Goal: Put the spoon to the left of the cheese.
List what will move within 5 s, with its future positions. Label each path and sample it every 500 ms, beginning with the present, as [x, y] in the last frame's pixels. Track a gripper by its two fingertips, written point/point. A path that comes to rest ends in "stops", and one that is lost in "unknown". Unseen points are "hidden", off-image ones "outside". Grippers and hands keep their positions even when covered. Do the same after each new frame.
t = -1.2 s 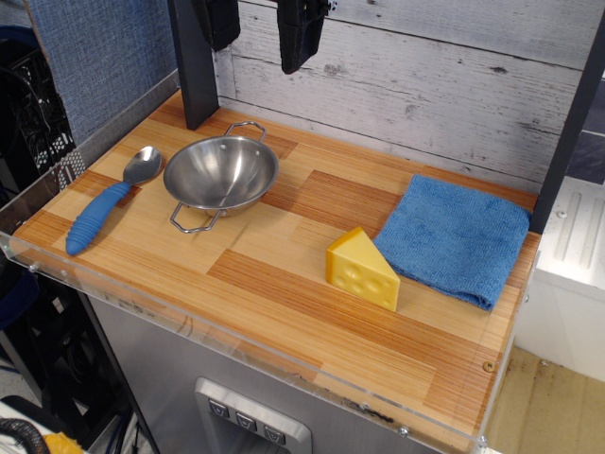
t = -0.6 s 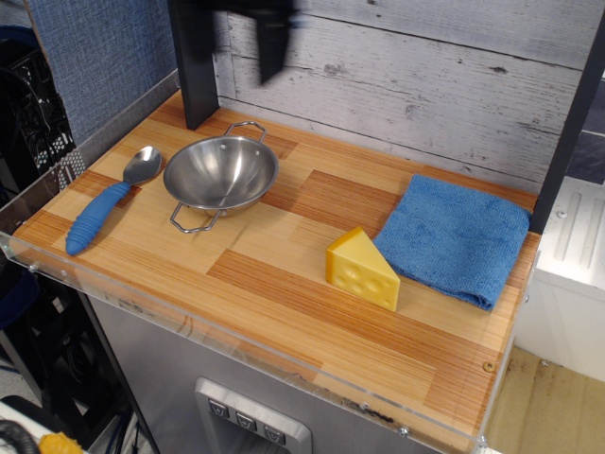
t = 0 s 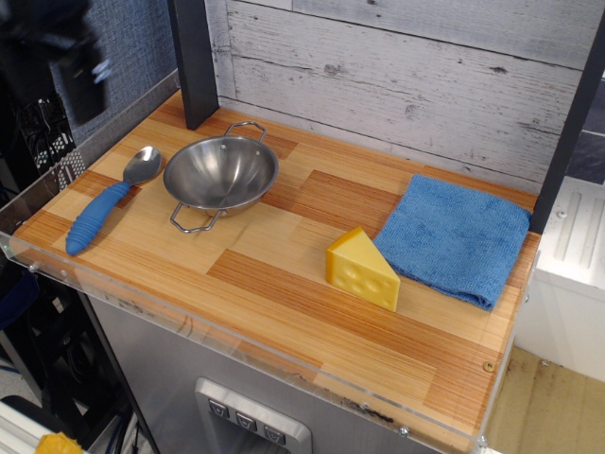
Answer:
blue-handled spoon: [112, 200] [112, 200] [112, 200] [112, 200] [119, 202] [107, 180] [117, 150] [191, 148] [261, 199] [286, 258] [290, 262]
black robot gripper: [21, 103]/[81, 124] [16, 191]/[75, 212] [38, 219]/[94, 243] [47, 228]/[99, 252] [61, 239]/[102, 257] [51, 218]/[81, 231] [53, 189]/[85, 202] [118, 193]/[153, 207] [194, 247]/[230, 263] [231, 303]/[268, 318] [233, 299]/[279, 317]

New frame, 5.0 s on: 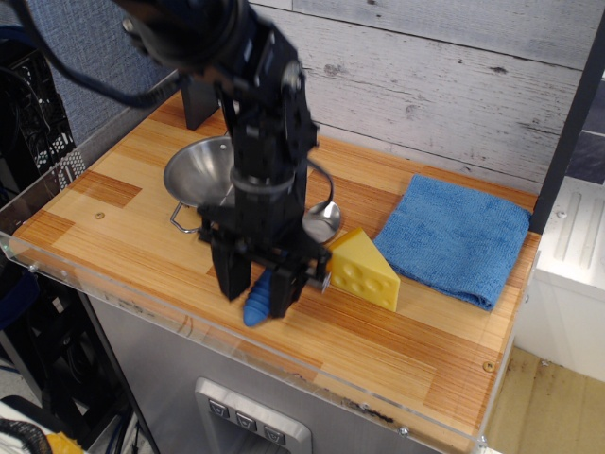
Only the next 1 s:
black robot gripper: [233, 299]/[279, 317] [199, 200]/[274, 226] [177, 131]/[252, 159]

